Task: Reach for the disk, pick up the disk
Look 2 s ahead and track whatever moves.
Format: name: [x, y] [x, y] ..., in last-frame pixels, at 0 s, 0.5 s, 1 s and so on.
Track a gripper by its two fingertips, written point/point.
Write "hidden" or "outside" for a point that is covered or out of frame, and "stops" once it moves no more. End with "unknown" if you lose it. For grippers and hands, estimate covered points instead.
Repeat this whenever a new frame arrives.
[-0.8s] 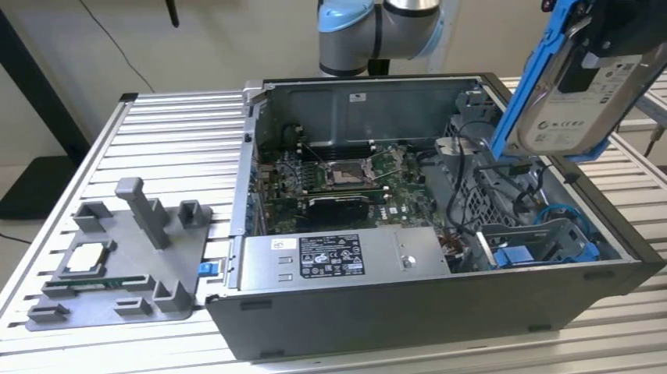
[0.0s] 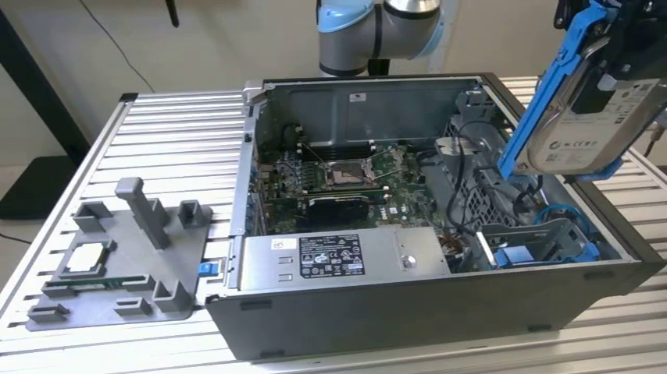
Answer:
hard disk in blue caddy: [593, 98] [594, 108] [590, 118] [587, 129] [584, 141]
gripper: [572, 110]/[572, 110] [573, 121]/[573, 121] [566, 130]/[566, 130] [562, 139]/[562, 139] [561, 151]/[561, 151]

